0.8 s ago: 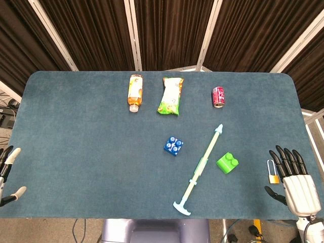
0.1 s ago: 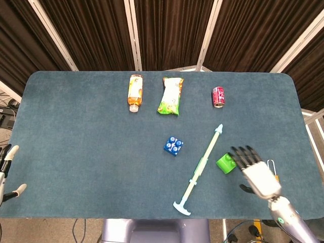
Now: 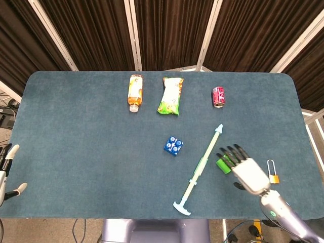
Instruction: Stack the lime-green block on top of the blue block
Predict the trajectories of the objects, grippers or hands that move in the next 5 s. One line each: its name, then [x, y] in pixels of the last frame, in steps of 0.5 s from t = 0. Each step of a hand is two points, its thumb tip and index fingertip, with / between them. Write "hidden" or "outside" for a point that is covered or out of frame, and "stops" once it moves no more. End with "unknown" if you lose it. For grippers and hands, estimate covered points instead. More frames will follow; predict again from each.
lime-green block: [227, 163] [227, 163] [225, 161] [219, 157] hidden hidden hidden hidden hidden hidden hidden
left robot hand: [26, 184]/[18, 145] [27, 182]/[19, 144] [27, 181]/[20, 143] [28, 180]/[20, 142] [28, 180]/[21, 141] [25, 179]/[17, 141] [27, 180]/[20, 142] [31, 179]/[24, 142] stops
right robot hand: [234, 184]/[217, 154] [228, 176]/[213, 155] [223, 168]/[210, 155] [214, 163]/[203, 152] [183, 157]/[172, 152] [161, 154]/[151, 150] [165, 151]/[154, 147] [167, 148]/[157, 143] [169, 150]/[159, 147] [171, 152]/[161, 148] [173, 153]/[160, 146]

